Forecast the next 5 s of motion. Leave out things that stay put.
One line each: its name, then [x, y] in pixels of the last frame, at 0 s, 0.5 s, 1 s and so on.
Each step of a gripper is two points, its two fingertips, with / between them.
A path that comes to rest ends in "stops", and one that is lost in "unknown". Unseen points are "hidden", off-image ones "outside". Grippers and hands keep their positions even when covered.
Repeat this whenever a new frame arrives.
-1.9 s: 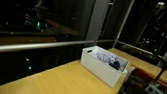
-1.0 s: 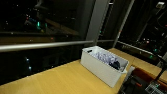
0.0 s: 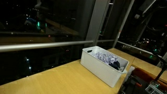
purple and white checkered garment: [105, 58] [105, 58] [105, 58] [105, 58] [105, 58] [104, 59] [104, 59] [107, 57] [112, 50] [120, 33] [118, 27]
gripper: [133, 28]/[132, 24] [122, 33]/[119, 32] [114, 41]/[110, 42] [110, 48]/[106, 50] [106, 54]/[102, 56] [103, 60]/[98, 63] [102, 59]/[100, 60] [107, 55]/[107, 55] [116, 40]/[116, 40] [130, 11]/[129, 11] outside

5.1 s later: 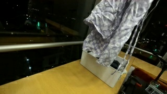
purple and white checkered garment: [116, 27] [103, 48] [87, 54] [89, 65] [84, 71] [79, 78] [76, 81] stops
gripper: outside outside [98, 11]/[97, 10] [93, 36]/[92, 36] [91, 41]/[88, 42] [98, 43]/[93, 45] [106, 49]/[101, 50] [108, 55]/[104, 57] [107, 61]/[103, 65] [104, 64]/[101, 67] [102, 64]/[101, 65]

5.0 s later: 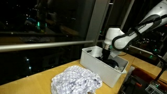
navy blue garment: [108, 63] [108, 63] [107, 58] [110, 50] [114, 29] [107, 20] [94, 42] [81, 67] [73, 83] stops
gripper: [102, 64]/[101, 65] [102, 64]/[102, 64] [103, 56]/[103, 56] [111, 36]/[111, 36] [118, 5]/[118, 5] outside [94, 11]/[94, 11] [89, 30]/[88, 30] [97, 27]/[91, 27] [105, 40]/[100, 41] [106, 56]/[102, 60]

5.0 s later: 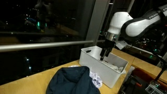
white textured towel: [113, 67] [113, 67] [113, 68] [113, 68] [110, 60] [107, 46] [103, 39] [90, 55] [75, 82] stops
gripper: [106, 56]/[102, 60] [110, 64]/[105, 68] [108, 67]/[105, 71] [106, 68]/[105, 69] [105, 62]/[104, 63] [106, 42]/[105, 43] [102, 23]/[101, 23] [94, 27]/[93, 28] [96, 28]/[91, 29] [104, 36]/[99, 38] [104, 49]/[99, 52]

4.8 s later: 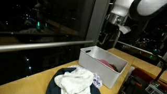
pink cloth: [105, 65] [105, 65] [105, 65] [105, 65] [105, 65] [104, 64] [104, 55] [106, 38] [110, 18] [110, 15] [103, 24]
peach printed shirt: hidden hidden hidden hidden hidden hidden [98, 59] [97, 47] [93, 32] [77, 45] [74, 51]
gripper: [105, 44]/[100, 47] [102, 57]/[97, 60] [100, 60]/[96, 64] [100, 62]/[95, 66] [98, 64]/[96, 65] [97, 63]/[96, 63] [98, 51]/[97, 51] [101, 29]/[100, 29] outside outside outside

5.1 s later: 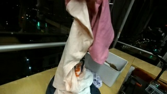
pink cloth: [100, 27] [86, 58] [81, 71] [79, 76] stops
peach printed shirt: [74, 52] [68, 72] [64, 79] [63, 81] stops
gripper: [85, 0]/outside [84, 30]/[81, 31] [91, 32]/[84, 34] [103, 37]/[97, 39] [110, 48]/[105, 50] [110, 55]/[105, 57] [107, 62]/[102, 65] [106, 68]/[101, 71] [104, 69]/[101, 71] [103, 69]/[102, 69] [102, 65]/[102, 65]

